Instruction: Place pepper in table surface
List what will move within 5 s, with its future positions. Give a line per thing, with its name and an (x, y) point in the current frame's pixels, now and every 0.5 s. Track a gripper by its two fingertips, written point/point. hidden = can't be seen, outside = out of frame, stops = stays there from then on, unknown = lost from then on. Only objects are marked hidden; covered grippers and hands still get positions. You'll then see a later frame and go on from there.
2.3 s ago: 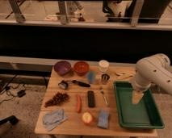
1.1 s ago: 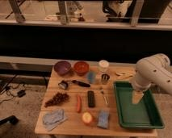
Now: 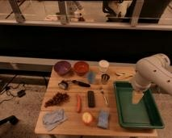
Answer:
robot's right gripper: (134, 101)/(130, 82) (134, 101)/(130, 82) (134, 101)/(130, 82) (134, 101)/(129, 82) (133, 102)/(128, 83) (123, 102)/(116, 83) (114, 102)/(107, 83) (108, 103)/(100, 85) (103, 105)/(96, 87) (97, 106)/(89, 88) (90, 106)/(83, 89)

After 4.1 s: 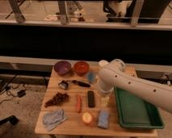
robot's right gripper: (102, 105)/(95, 87) (95, 105)/(88, 88) (89, 107)/(83, 90) (86, 110)/(80, 93) (82, 112)/(74, 95) (81, 110)/(72, 95) (81, 108)/(72, 93) (82, 110)/(72, 96) (82, 112)/(71, 98) stops

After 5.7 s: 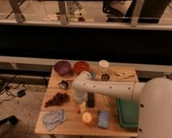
red chili pepper: (79, 103) (78, 103) (77, 102) (76, 101) (76, 101) (74, 97) (73, 96) (73, 98) (73, 101) (73, 102) (74, 104)
robot's right gripper: (82, 112)/(71, 98) (80, 110)/(73, 101) (79, 108)/(74, 103) (77, 107)/(75, 104) (75, 105)/(74, 104) (74, 102)/(73, 100) (73, 99)/(71, 97) (72, 102)/(70, 101) (72, 104)/(70, 103) (72, 106)/(71, 104) (72, 108)/(71, 106)

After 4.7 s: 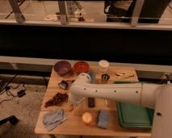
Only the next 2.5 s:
robot's right gripper: (72, 106)/(71, 105) (72, 108)/(71, 107) (73, 107)/(71, 106) (75, 109)/(69, 104) (79, 112)/(66, 101) (79, 112)/(65, 101)

